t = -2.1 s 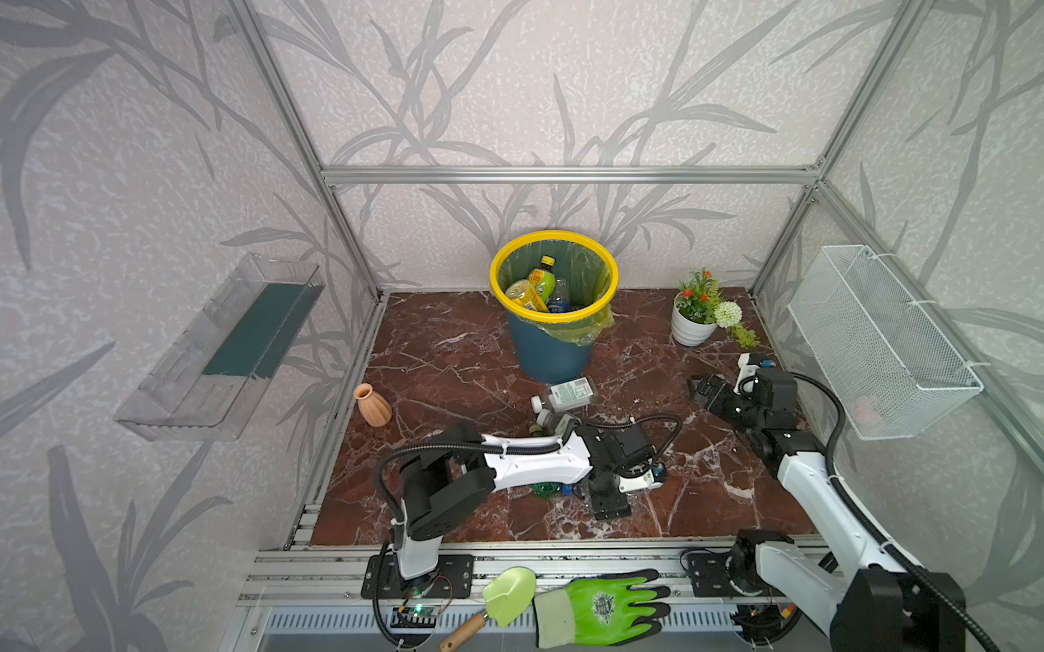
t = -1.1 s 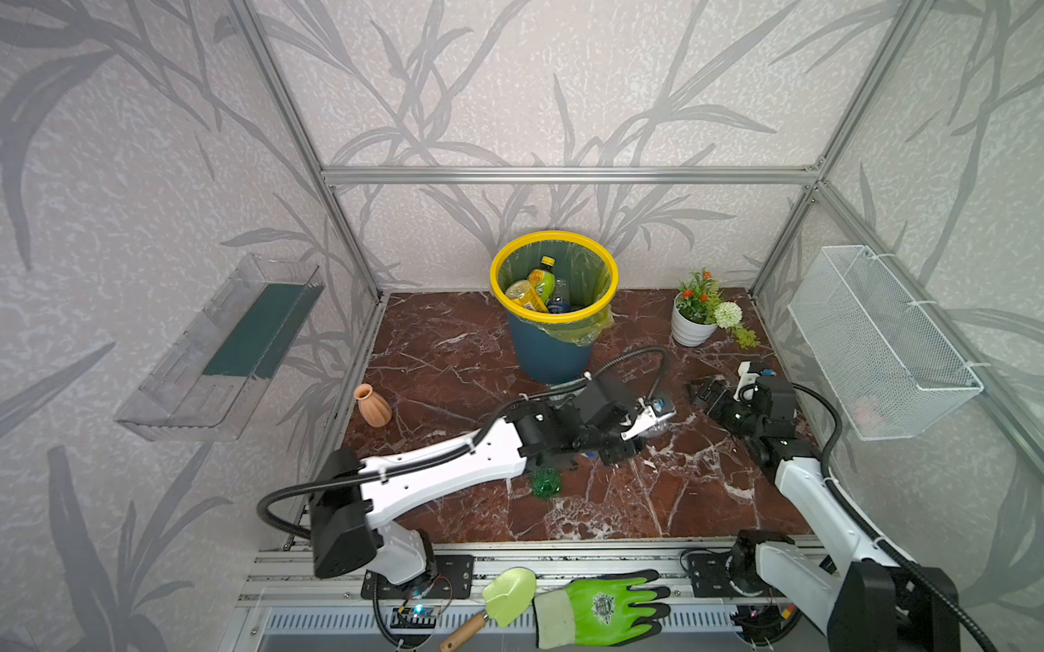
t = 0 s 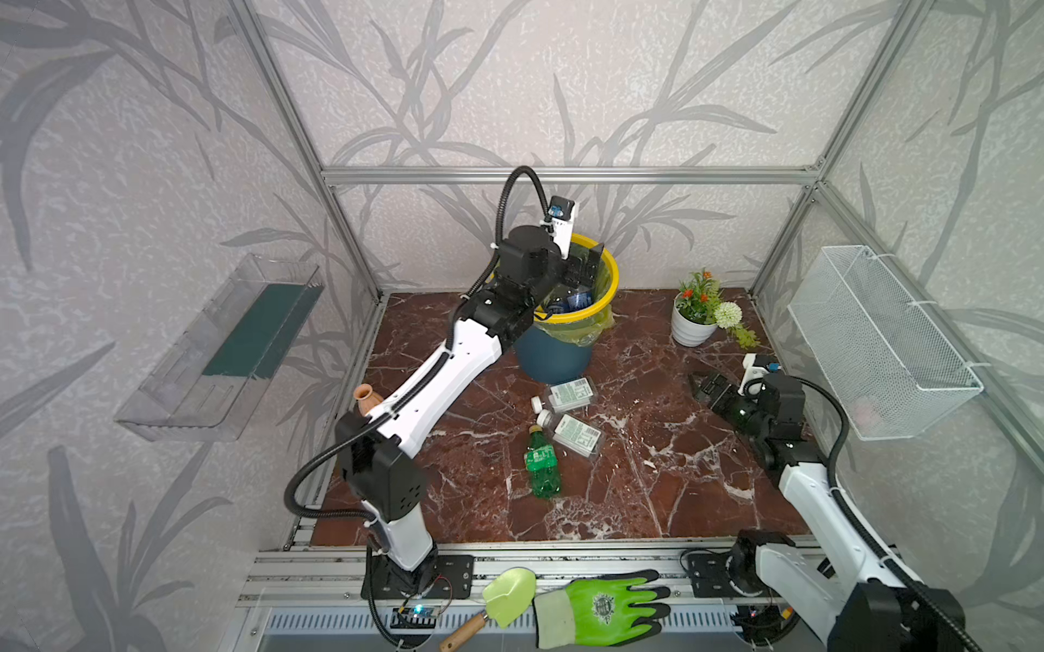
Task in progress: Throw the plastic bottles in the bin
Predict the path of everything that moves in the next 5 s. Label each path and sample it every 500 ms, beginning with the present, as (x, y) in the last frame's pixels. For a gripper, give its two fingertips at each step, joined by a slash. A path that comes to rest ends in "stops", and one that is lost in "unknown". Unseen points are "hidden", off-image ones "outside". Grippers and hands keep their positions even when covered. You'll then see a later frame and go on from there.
green bottle with yellow cap: (542, 465) (542, 465) (542, 465) (542, 465) (541, 465) (523, 437) (494, 392) (450, 272) (541, 271) (581, 298) (581, 298)
robot's left gripper: (559, 227)/(602, 244) (514, 289)/(560, 302) (495, 415)/(538, 413) (511, 451)/(551, 445) (521, 463)/(558, 458) (526, 460)/(552, 456) (494, 406)/(521, 403) (441, 256)/(483, 267) (550, 235)/(594, 251) (502, 212)/(559, 233) (522, 335)/(564, 354)

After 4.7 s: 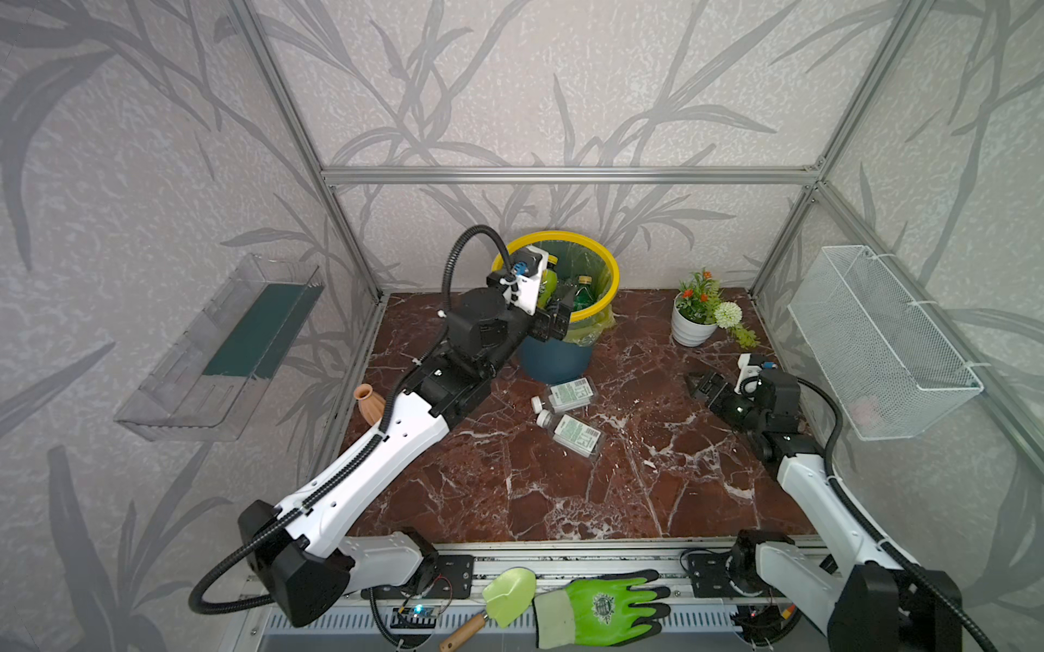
square clear bottle with white cap: (571, 432) (571, 432) (571, 432) (571, 432) (571, 432) (575, 436) (576, 438) (575, 441) (566, 411) (499, 280) (551, 279)
robot's left gripper: (528, 267)/(575, 290) (516, 356)/(556, 375) (561, 397)/(580, 432) (581, 420)/(588, 454) (588, 420)/(593, 450) (595, 424)/(601, 454) (592, 415)/(597, 453) (592, 425)/(595, 453) (605, 400)/(615, 427) (488, 252)/(531, 281) (547, 208)/(586, 223)
robot's right gripper: (687, 375)/(711, 393) (671, 377)/(695, 394) stops

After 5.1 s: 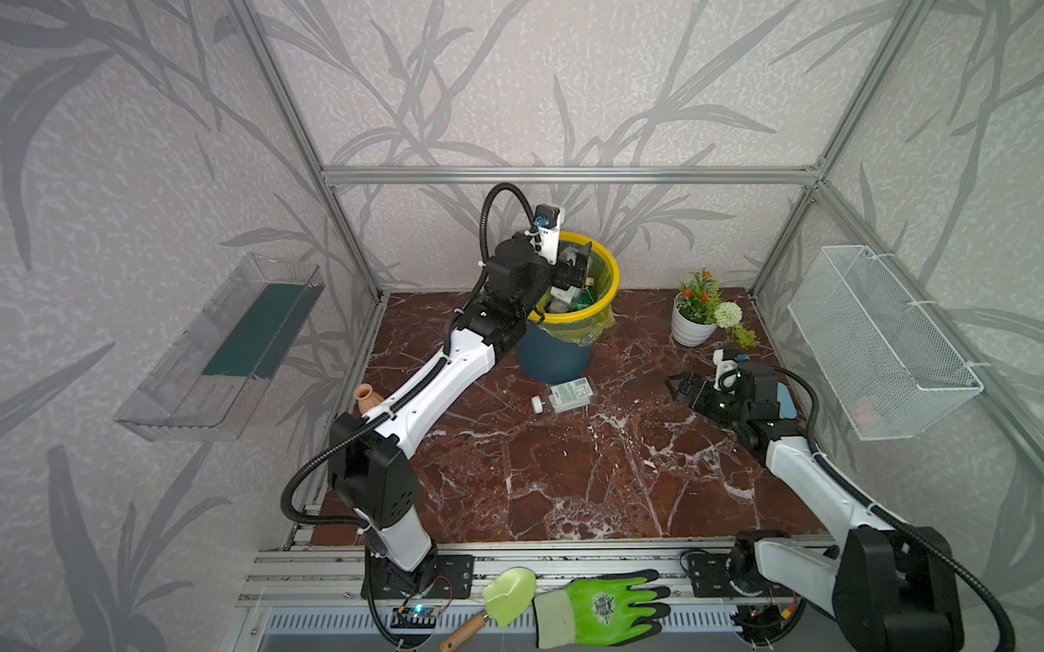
square clear bottle with white cap: (564, 396) (564, 396) (564, 396) (564, 396) (568, 399) (580, 404) (584, 406) (585, 410) (582, 417) (578, 425) (576, 427)
robot's left gripper: (548, 226)/(591, 242) (505, 204)/(559, 224) (548, 341)/(586, 366) (540, 390)/(573, 414) (550, 394)/(579, 417) (568, 408)/(592, 427) (569, 390)/(599, 414) (577, 389)/(604, 414) (581, 405)/(600, 423) (574, 404)/(601, 428) (578, 412)/(595, 430)

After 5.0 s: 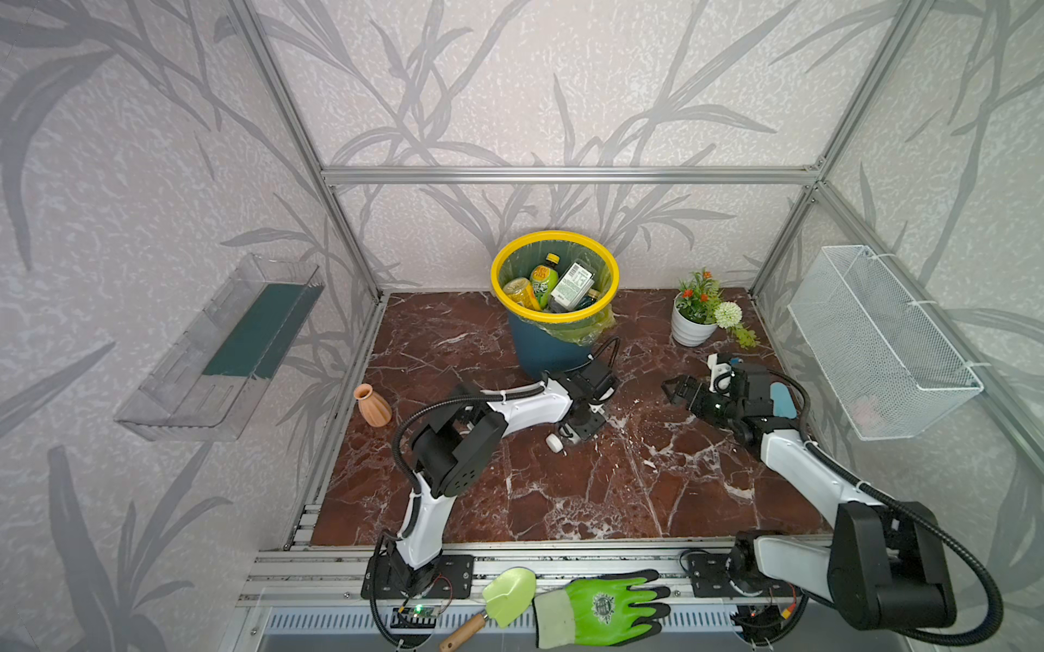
square clear bottle with white cap: (576, 427) (581, 367) (513, 276) (571, 282) stops
robot's left gripper: (578, 412)/(595, 430) (579, 350)/(603, 369) (494, 215)/(539, 240) (558, 232)/(599, 253) (501, 213)/(556, 235) (407, 370)/(454, 365) (389, 405)/(432, 390) (385, 408)/(426, 391) (402, 390)/(443, 382) (408, 377)/(447, 371) (411, 380)/(449, 375)
robot's right gripper: (663, 384)/(690, 399) (663, 384)/(690, 400) (663, 382)/(689, 398) (668, 380)/(694, 394) (668, 382)/(696, 396) (687, 394)/(725, 397) (668, 393)/(704, 387) (664, 374)/(701, 367) stops

